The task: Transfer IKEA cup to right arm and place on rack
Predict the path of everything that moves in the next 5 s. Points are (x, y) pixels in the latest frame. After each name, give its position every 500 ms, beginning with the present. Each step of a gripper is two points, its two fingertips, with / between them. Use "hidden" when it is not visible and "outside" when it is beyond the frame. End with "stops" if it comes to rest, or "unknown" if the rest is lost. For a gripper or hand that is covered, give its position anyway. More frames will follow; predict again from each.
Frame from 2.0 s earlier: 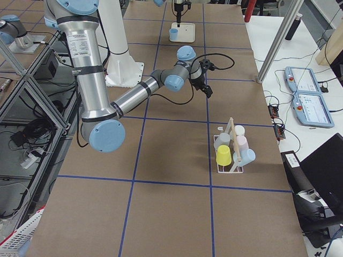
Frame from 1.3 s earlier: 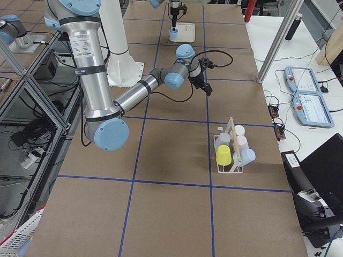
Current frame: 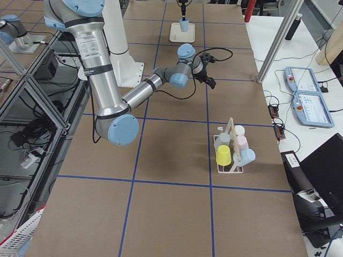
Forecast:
light blue cup: (184, 25) (194, 23) (196, 25) (197, 29) (196, 32) (193, 34) (193, 35) (193, 36) (195, 37) (198, 40) (202, 45)
robot's left gripper: (182, 21)/(182, 21) (192, 18)/(192, 18) (197, 19)/(197, 19) (197, 23)/(197, 23) (193, 29)/(193, 29) (191, 31)/(191, 31) (191, 32)/(191, 32) (191, 32)/(191, 32) (191, 32)/(192, 32) (194, 26)/(199, 24) (201, 21)/(205, 19)
robot's right gripper: (201, 84)/(212, 89) (204, 72)/(215, 77) (199, 57)/(210, 61) (192, 48)/(203, 51) (191, 42)/(202, 44) (191, 40)/(202, 42) (189, 39)/(201, 41) (189, 39)/(199, 40) (190, 38)/(199, 39) (192, 41)/(200, 42) (203, 48)/(212, 49)

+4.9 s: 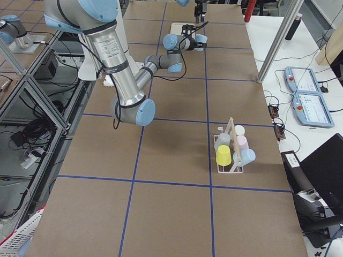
light blue cup: (200, 42) (213, 58) (220, 77) (224, 99) (226, 114) (223, 120) (222, 122) (221, 125) (220, 127) (221, 130) (221, 131)
robot's left gripper: (200, 22)/(204, 20) (205, 16)/(206, 17) (202, 16)/(202, 18) stops
robot's right gripper: (201, 47)/(210, 48) (212, 60)/(222, 59) (218, 83)/(229, 78) (225, 108)/(234, 99) (228, 123)/(235, 114) (224, 127)/(230, 118) (223, 129)/(229, 120) (222, 131)/(228, 123) (220, 132)/(228, 121) (220, 130)/(228, 119) (224, 118)/(232, 106)

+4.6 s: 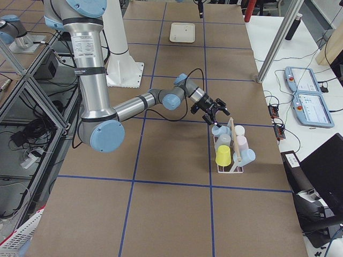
robot's left gripper: (201, 16)/(201, 18) (201, 15)/(202, 17) (204, 9)/(202, 11) outside/(201, 2) outside outside stops
robot's right gripper: (221, 127)/(228, 116) (224, 116)/(233, 103) (216, 111)/(231, 103) (206, 98)/(219, 103) (204, 96)/(213, 108) (198, 117)/(205, 131) (178, 150)/(184, 167) (171, 160)/(176, 178) (171, 160)/(175, 178) stops

